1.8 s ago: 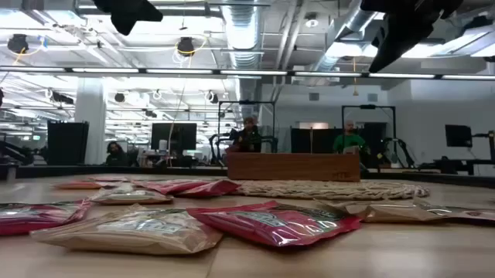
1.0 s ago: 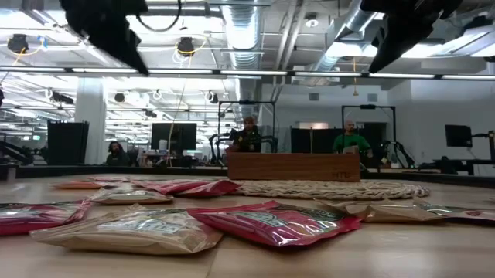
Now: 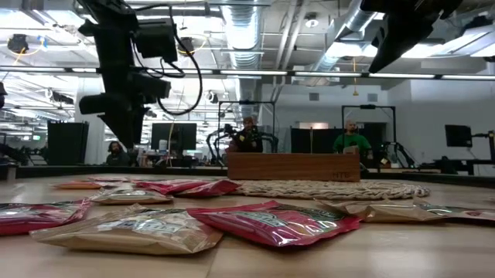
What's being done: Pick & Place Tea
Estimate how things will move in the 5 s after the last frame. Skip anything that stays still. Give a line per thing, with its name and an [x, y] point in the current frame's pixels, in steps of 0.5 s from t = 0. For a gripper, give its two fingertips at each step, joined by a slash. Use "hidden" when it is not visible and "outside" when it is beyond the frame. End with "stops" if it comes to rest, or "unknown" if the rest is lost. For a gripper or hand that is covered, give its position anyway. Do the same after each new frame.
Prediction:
pink-orange tea packet: [111, 180] [111, 180] [111, 180] [111, 180] [111, 180] [112, 179] [114, 179] [115, 178] [125, 172] [161, 147] [209, 111]
robot's left gripper: [138, 144]/[131, 149] [137, 149]/[130, 151] [142, 148]/[135, 151] [144, 152]/[137, 154] [133, 173]/[124, 175] [133, 174]/[124, 177] [128, 183]/[119, 187] [125, 185]/[123, 186] [124, 183]/[124, 183] [167, 139]/[167, 139] [211, 105]/[211, 105]
robot's right gripper: [371, 72]/[371, 72] [372, 72]/[372, 72] [370, 64]/[370, 64] [362, 45]/[362, 45] [365, 42]/[365, 42] stops

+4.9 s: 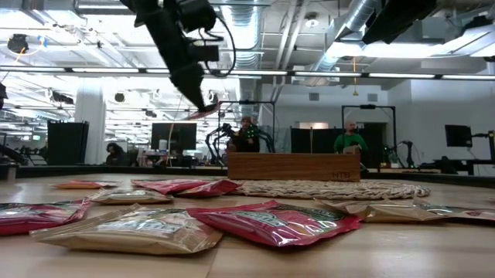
pink-orange tea packet: [203, 113] [232, 106] [253, 108] [259, 124] [258, 134] [257, 135] [258, 138] [256, 141] stops
robot's left gripper: [205, 109]/[205, 109] [237, 88]/[237, 88] [247, 113]/[247, 113] [259, 115]/[259, 115] [253, 125]/[253, 125] [256, 129]/[256, 129] [252, 133]/[252, 133] [254, 134]/[254, 134] [253, 133]/[253, 133] stops

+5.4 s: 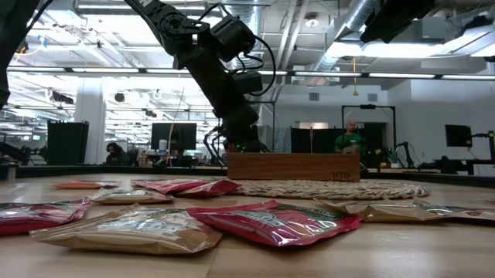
robot's left gripper: [247, 132]/[250, 136] [258, 132]/[259, 137] [250, 110]/[250, 114] [227, 65]/[226, 57] [225, 75]/[227, 67] [166, 102]/[166, 98] [109, 152]/[107, 152] [100, 165]/[94, 163] [101, 165]/[95, 165] [97, 176]/[90, 178] [92, 190]/[87, 192]

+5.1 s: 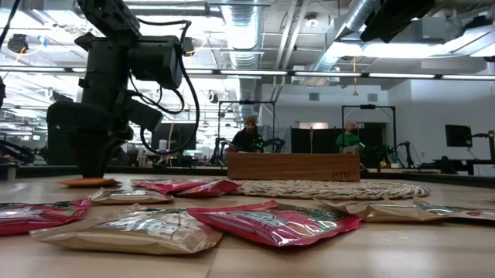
pink-orange tea packet: [90, 182] [98, 181] [138, 143] [189, 103] [234, 97] [259, 122] [256, 131] [253, 140] [250, 143] [252, 157] [252, 161]
robot's left gripper: [93, 190]/[88, 192] [93, 188]/[93, 188] [120, 143]/[120, 143] [189, 84]/[189, 84] [232, 91]/[232, 91] [252, 117]/[252, 117] [244, 130]/[244, 130] [246, 131]/[246, 131] [242, 132]/[242, 132] [243, 131]/[242, 132] [238, 124]/[236, 128]

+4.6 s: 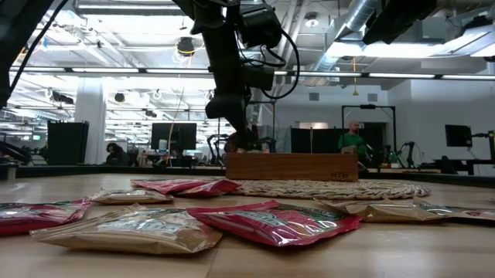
pink-orange tea packet: [156, 184] [156, 184] [156, 184] [156, 184] [156, 184] [156, 184] [160, 182] [161, 180] [166, 169] [203, 140] [248, 116]
robot's left gripper: [243, 130]/[242, 133] [234, 123]/[233, 127] [207, 89]/[207, 88] [184, 107]/[184, 106] [156, 160]/[157, 159] [147, 169]/[149, 168] [142, 189]/[144, 190] [139, 189]/[139, 189] [151, 165]/[151, 165] [193, 125]/[193, 125] [246, 102]/[246, 102]

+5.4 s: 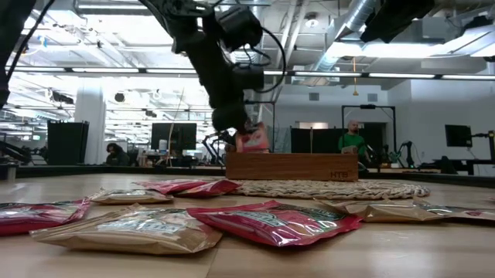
pink-orange tea packet: [252, 140] [248, 149] [247, 159] stops
robot's left gripper: [243, 131]/[243, 131] [237, 137]/[237, 137] [238, 135]/[238, 139] [232, 112]/[231, 118] [167, 70]/[166, 67] [149, 78]/[147, 76] [150, 86]/[149, 82] [149, 97]/[148, 94] [177, 54]/[178, 48] [163, 75]/[165, 73] [163, 75]/[164, 74]
robot's right gripper: [363, 40]/[363, 40] [364, 40]/[364, 40] [364, 40]/[364, 40] [364, 41]/[364, 41] [365, 42]/[365, 42] [364, 41]/[364, 41] [367, 42]/[367, 42] [405, 74]/[405, 74] [407, 88]/[407, 88] [473, 110]/[473, 110] outside

